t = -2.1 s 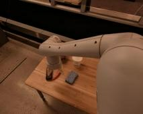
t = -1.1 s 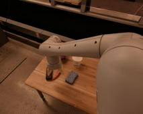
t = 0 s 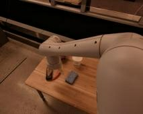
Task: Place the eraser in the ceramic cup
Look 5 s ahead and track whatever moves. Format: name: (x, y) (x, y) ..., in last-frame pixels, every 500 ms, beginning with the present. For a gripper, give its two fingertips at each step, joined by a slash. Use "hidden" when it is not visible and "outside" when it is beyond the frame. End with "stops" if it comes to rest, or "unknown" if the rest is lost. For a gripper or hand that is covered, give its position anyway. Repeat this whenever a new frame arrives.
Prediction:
black eraser: (49, 73) (49, 73) (49, 73) (49, 73) (49, 73) (49, 73) (49, 73) (49, 73) (49, 73) (49, 73) (50, 69)
robot's right gripper: (50, 75)/(64, 73) (49, 74)/(62, 73) (46, 67)/(59, 69) (46, 66)/(59, 69) (48, 67)/(61, 68) (45, 65)/(58, 64) (42, 65)/(55, 64) (42, 68)/(54, 67) (44, 72)/(56, 71) (47, 71)/(53, 71) (50, 67)/(50, 67)

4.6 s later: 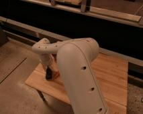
black eraser: (49, 73) (51, 68) (54, 64) (60, 63) (62, 62) (66, 59) (72, 56) (78, 54) (79, 52) stops
robot's right gripper: (48, 71)/(52, 71) (50, 66)/(51, 66) (55, 61)/(56, 61) (63, 60)/(64, 60) (63, 60)/(64, 60) (69, 55)/(70, 55) (75, 53)/(75, 53) (80, 51)/(81, 51) (82, 49)/(83, 49) (82, 49)/(83, 49) (80, 49)/(81, 50)

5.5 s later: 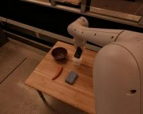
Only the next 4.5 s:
black eraser: (78, 53) (78, 52) (78, 52) (78, 53) (77, 53) (78, 54) (78, 54) (78, 54) (78, 56) (78, 58)
robot's right gripper: (80, 50)/(81, 50) (81, 50)/(81, 50) (81, 50)/(81, 50) (79, 50)/(80, 50) (79, 51)/(80, 51) (80, 51)/(81, 51) (80, 51)/(81, 52) (77, 51)/(83, 52) (73, 49)/(87, 53) (73, 49)/(87, 53)

